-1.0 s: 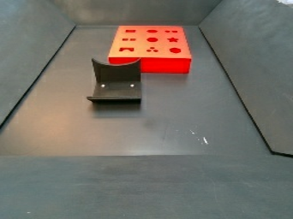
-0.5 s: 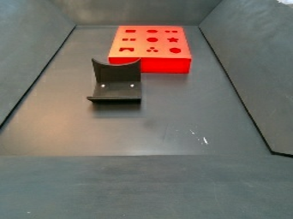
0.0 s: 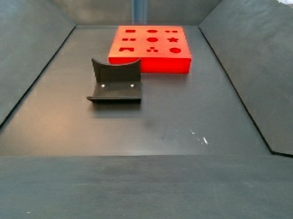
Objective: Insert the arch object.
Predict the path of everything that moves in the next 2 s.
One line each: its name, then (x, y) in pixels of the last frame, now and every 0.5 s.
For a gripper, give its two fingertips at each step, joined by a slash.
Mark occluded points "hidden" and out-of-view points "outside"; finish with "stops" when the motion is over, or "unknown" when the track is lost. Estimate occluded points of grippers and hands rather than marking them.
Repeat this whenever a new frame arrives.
blue arch peg: (140, 4) (130, 16) (120, 24) (119, 29) (123, 30)
robot gripper: outside (119, 9)/(139, 9) (110, 19)/(129, 19) (109, 23)/(128, 23) (113, 24)/(132, 24)

